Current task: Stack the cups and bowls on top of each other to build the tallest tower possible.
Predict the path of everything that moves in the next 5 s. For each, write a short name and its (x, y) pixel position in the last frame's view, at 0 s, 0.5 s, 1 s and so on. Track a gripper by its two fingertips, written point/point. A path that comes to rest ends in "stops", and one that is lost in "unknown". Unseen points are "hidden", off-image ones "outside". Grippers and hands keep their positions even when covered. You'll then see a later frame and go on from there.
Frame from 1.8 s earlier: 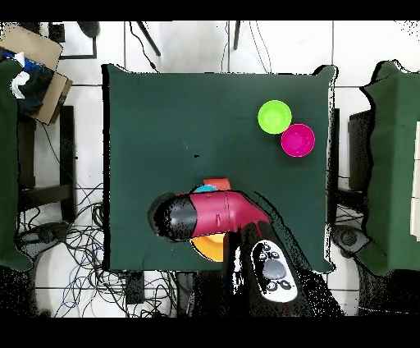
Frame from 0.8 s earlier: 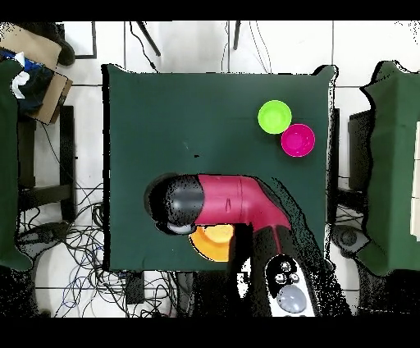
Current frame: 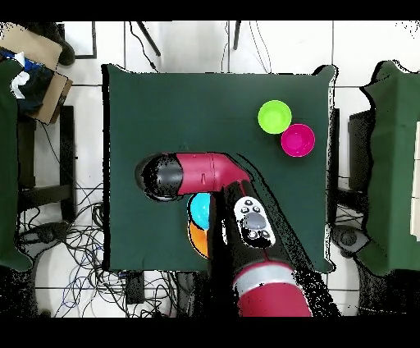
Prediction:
gripper: (161, 172)/(175, 173) (160, 176)/(173, 177) (159, 175)/(172, 177) (159, 169)/(173, 170) (164, 164)/(178, 166) (166, 169)/(180, 172) (171, 183)/(185, 186) (182, 184)/(197, 188) (194, 177)/(208, 182) (195, 175)/(208, 180) (198, 162)/(211, 167)

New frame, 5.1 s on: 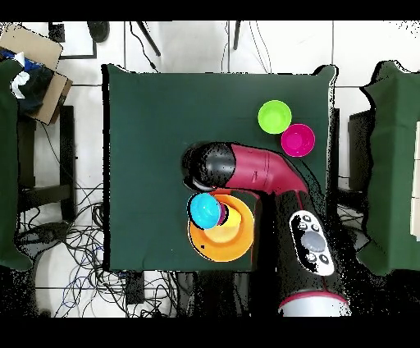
gripper: (198, 161)/(211, 165) (201, 148)/(214, 151) (214, 141)/(228, 145) (234, 128)/(247, 132) (241, 106)/(254, 110) (245, 93)/(259, 97) (246, 84)/(259, 88) (243, 86)/(256, 90) (237, 89)/(251, 92) (243, 87)/(257, 90) (252, 90)/(265, 94)

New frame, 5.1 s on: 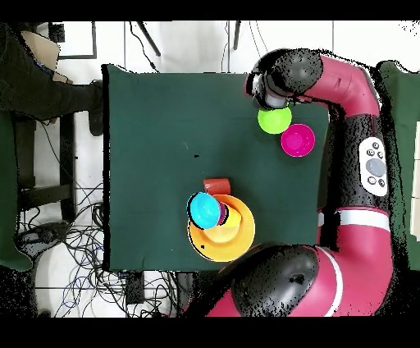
gripper: (253, 91)/(266, 94) (256, 92)/(268, 96) (261, 91)/(274, 94) (263, 91)/(276, 94) (260, 92)/(272, 95) (255, 95)/(268, 97) (254, 99)/(266, 101) (255, 109)/(267, 111) (261, 114)/(265, 115) (262, 115)/(264, 115) (255, 121)/(255, 121)

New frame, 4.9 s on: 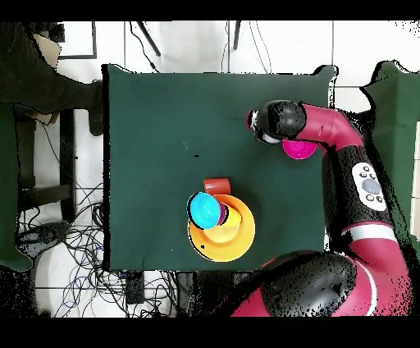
gripper: (259, 120)/(259, 120) (230, 126)/(230, 126) (205, 137)/(205, 137) (204, 152)/(204, 152) (204, 173)/(204, 173) (191, 189)/(191, 189) (191, 191)/(191, 191) (192, 186)/(192, 186) (193, 192)/(193, 192) stops

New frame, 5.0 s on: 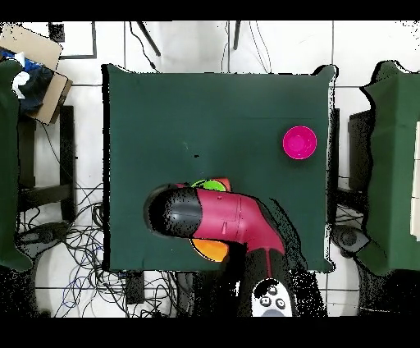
green bowl: (208, 199) (201, 200) (196, 202) (199, 207) (208, 209) hidden (209, 211) (226, 220) (249, 226) (249, 227) (240, 226)
blue bowl: hidden hidden hidden hidden hidden hidden hidden hidden (222, 198) (215, 202) (215, 202)
gripper: (190, 194)/(190, 194) (181, 195)/(181, 195) (177, 197)/(177, 197) (181, 202)/(181, 202) (190, 203)/(190, 203) (191, 203)/(191, 203) (192, 204)/(192, 204) (208, 211)/(208, 211) (230, 215)/(230, 215) (231, 216)/(231, 216) (222, 215)/(222, 215)

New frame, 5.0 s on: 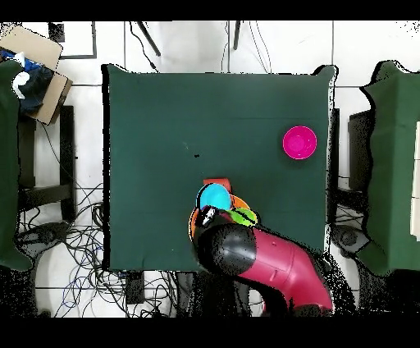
green bowl: (240, 226) (218, 219) hidden hidden hidden (228, 204) (233, 211) (226, 226) (222, 234) (219, 233) (204, 221)
blue bowl: (215, 202) (215, 202) hidden hidden hidden hidden hidden (224, 216) (217, 209) (217, 210) (213, 213)
purple cup: (222, 209) (222, 209) hidden hidden hidden hidden hidden hidden (226, 219) (226, 219) (224, 221)
gripper: (222, 215)/(222, 215) (198, 210)/(198, 210) (199, 196)/(199, 196) (198, 194)/(198, 194) (200, 195)/(200, 195) (213, 196)/(213, 196) (214, 206)/(214, 206) (206, 219)/(206, 219) (202, 225)/(202, 225) (198, 225)/(205, 227) (195, 223)/(208, 229)

